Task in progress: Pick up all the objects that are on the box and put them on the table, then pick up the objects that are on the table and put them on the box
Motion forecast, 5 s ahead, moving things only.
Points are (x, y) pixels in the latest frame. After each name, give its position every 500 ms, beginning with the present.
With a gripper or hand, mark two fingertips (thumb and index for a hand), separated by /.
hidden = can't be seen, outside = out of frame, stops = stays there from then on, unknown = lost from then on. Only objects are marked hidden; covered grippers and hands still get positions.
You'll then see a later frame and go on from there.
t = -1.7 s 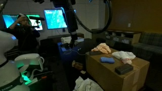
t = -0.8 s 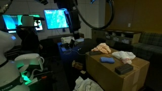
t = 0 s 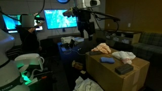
dark gray block: (124, 69) (124, 69) (124, 69) (124, 69) (124, 69) (124, 69) (125, 69) (126, 67) (127, 66) (129, 65) (130, 73)
human hand on the left: (42, 22)/(44, 23) (44, 26)/(46, 27) (45, 30)/(47, 30) (47, 33)/(49, 34) (47, 35)/(49, 36) (48, 35)/(49, 36) (47, 35)/(49, 36) (45, 33)/(47, 34) (44, 31)/(45, 32) (39, 29)/(41, 30) (32, 32)/(34, 33)
gripper: (91, 40)/(83, 38) (102, 45)/(93, 42) (111, 51)/(100, 48) (118, 58)/(107, 55) (129, 66)/(115, 63) (133, 69)/(119, 66) (134, 73)/(120, 68) (134, 76)/(121, 70) (132, 72)/(124, 69) (135, 68)/(126, 65) (140, 76)/(128, 71)

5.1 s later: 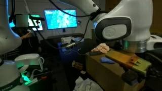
human hand on the left: (30, 33)/(32, 34) (29, 41)/(31, 42) (29, 45)/(31, 46) (29, 48)/(31, 50) (29, 52)/(31, 53) (30, 47)/(32, 49) (31, 43)/(33, 44) (34, 43)/(37, 44) (36, 45)/(38, 46) (38, 46)/(40, 47) (38, 48)/(40, 49)
gripper: (140, 81)/(128, 75) outside outside outside outside outside outside outside outside outside outside

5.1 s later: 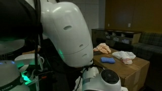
red plush radish with green leaves: hidden hidden hidden hidden hidden hidden hidden (123, 81) (117, 72) (111, 62) (114, 65)
human hand on the left: (38, 48)/(40, 49) (38, 49)/(40, 50) (37, 50)/(39, 51) outside outside (33, 37)/(35, 38) (35, 30)/(37, 31) (39, 28)/(41, 29) (43, 30)/(45, 31) (47, 32)/(49, 33) (47, 33)/(49, 34)
gripper: outside outside outside outside outside outside outside (132, 79)/(129, 77) (122, 58)/(120, 57) (115, 55)/(114, 55) (119, 60)/(118, 59)

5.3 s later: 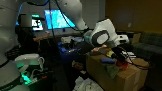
white plastic bag: (124, 57) (124, 57) (124, 57) (124, 57) (124, 57) (124, 57) (125, 57) (128, 58) (129, 59) (130, 57) (131, 50)
human hand on the left: (47, 34)/(49, 35) (47, 31)/(49, 32) (47, 29)/(48, 30) (48, 28)/(50, 29) (52, 30)/(54, 30) (54, 32)/(56, 33) (55, 34)/(57, 35) (55, 36)/(57, 37) (54, 36)/(56, 37) (52, 34)/(54, 35) (48, 29)/(50, 30)
gripper: (123, 64)/(122, 63) (125, 63)/(123, 63) (127, 62)/(120, 59) (129, 52)/(119, 49) (121, 46)/(112, 45) (120, 49)/(111, 47) (124, 53)/(114, 52) (129, 58)/(119, 56) (130, 61)/(120, 59) (129, 61)/(124, 60) (127, 55)/(126, 54)

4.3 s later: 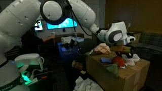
white plastic bag: (130, 59) (131, 52) (131, 46) (135, 44) (139, 54) (129, 81) hidden hidden hidden hidden hidden
human hand on the left: (54, 35)/(55, 36) (50, 30)/(51, 31) (45, 26)/(47, 26) (39, 24)/(41, 25) (35, 29)/(37, 30) (35, 37)/(37, 38) (36, 41)/(38, 42) (37, 45)/(39, 46) (35, 43)/(37, 44) (32, 42)/(34, 43) (31, 43)/(33, 44)
gripper: (129, 61)/(123, 60) (127, 58)/(126, 58) (128, 47)/(127, 47) (131, 44)/(130, 44) (133, 54)/(132, 54) (123, 79)/(121, 78) outside outside outside outside outside

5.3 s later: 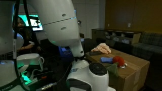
human hand on the left: (31, 44)/(33, 46) (32, 45)/(34, 46) (32, 46)/(34, 47) (32, 48)/(34, 49) (32, 48)/(34, 49) (32, 49)/(34, 50) (32, 49)/(34, 50) (32, 46)/(34, 47) (29, 40)/(31, 41) (32, 32)/(34, 33) (37, 29)/(39, 29)
gripper: outside outside outside outside outside outside outside outside outside outside (107, 88)/(99, 81)

